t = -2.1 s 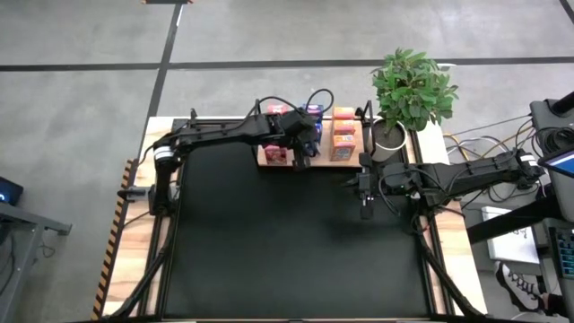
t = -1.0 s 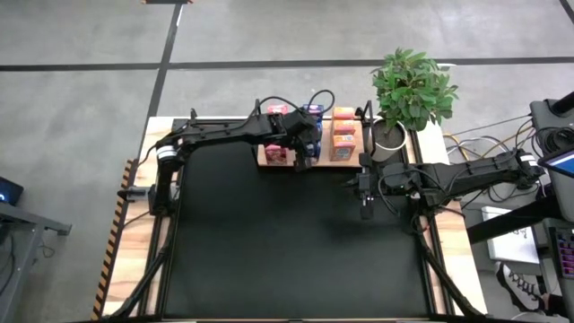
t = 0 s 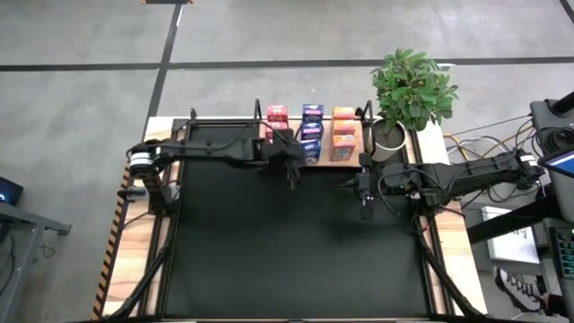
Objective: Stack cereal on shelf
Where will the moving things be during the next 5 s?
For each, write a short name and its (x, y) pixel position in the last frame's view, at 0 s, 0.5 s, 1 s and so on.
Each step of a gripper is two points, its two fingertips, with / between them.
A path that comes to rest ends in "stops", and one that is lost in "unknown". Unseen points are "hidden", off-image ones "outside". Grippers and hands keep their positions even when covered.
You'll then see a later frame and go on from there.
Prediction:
left gripper: (302, 165)/(302, 160) (301, 161)/(301, 156) (300, 156)/(300, 152) (299, 152)/(299, 148) (301, 153)/(301, 150) (303, 155)/(303, 151) (304, 155)/(304, 151) (302, 155)/(302, 151) (303, 158)/(303, 154) (305, 161)/(305, 157) (307, 164)/(307, 160)

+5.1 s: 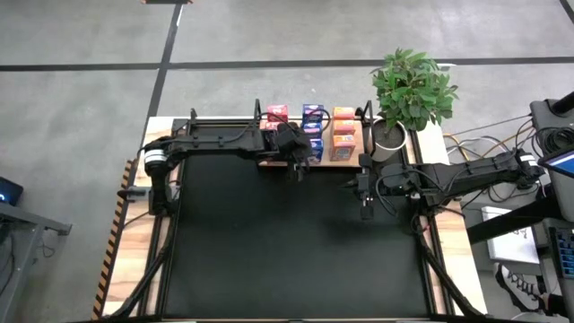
left gripper: (308, 164)/(308, 161) (304, 169)/(304, 165) (297, 180)/(297, 177) (291, 182)/(291, 179) (286, 175)/(286, 173) (284, 175)/(284, 173) (283, 177)/(283, 174) (277, 171)/(277, 168) stops
right gripper: (340, 188)/(340, 185) (338, 188)/(338, 185) (332, 185)/(332, 182) (321, 176)/(321, 173) (308, 165)/(308, 161) (306, 150)/(306, 147) (307, 135)/(307, 132) stops

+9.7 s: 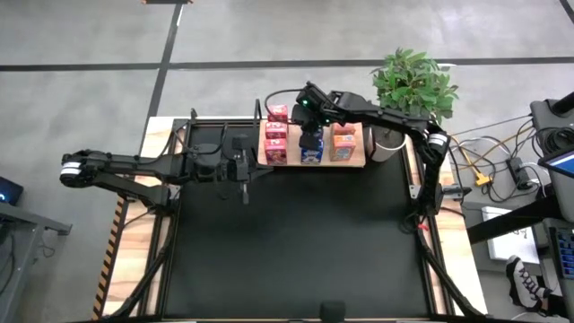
left gripper: (274, 170)/(274, 168) (274, 170)/(274, 168) (284, 158)/(284, 156) (295, 146)/(295, 143) (304, 136)/(304, 133) (300, 134)/(300, 131) (287, 137)/(287, 135) (285, 137)/(285, 134) stops
right gripper: (301, 130)/(301, 127) (312, 131)/(312, 127) (318, 142)/(318, 138) (323, 152)/(323, 149) (327, 160)/(327, 157) (322, 155)/(322, 153) (307, 139)/(307, 135) stops

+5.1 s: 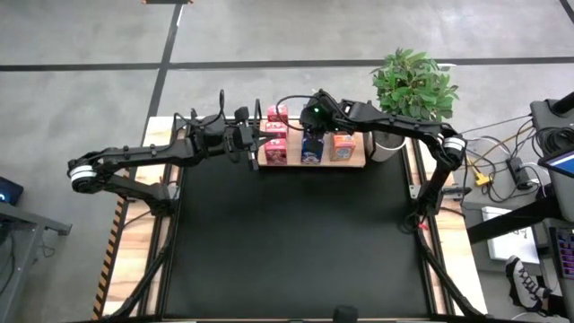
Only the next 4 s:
left gripper: (281, 136)/(281, 134) (281, 136)/(281, 134) (281, 136)/(281, 134) (281, 136)/(281, 134) (281, 136)/(281, 134) (273, 142)/(273, 139) (245, 165)/(245, 162) (230, 176)/(230, 174) (229, 180)/(229, 179)
right gripper: (304, 136)/(304, 133) (307, 138)/(307, 134) (306, 148)/(306, 144) (306, 150)/(306, 146) (307, 150)/(307, 146) (310, 151)/(310, 148) (326, 165)/(326, 162) (344, 174)/(344, 172) (353, 179)/(353, 177)

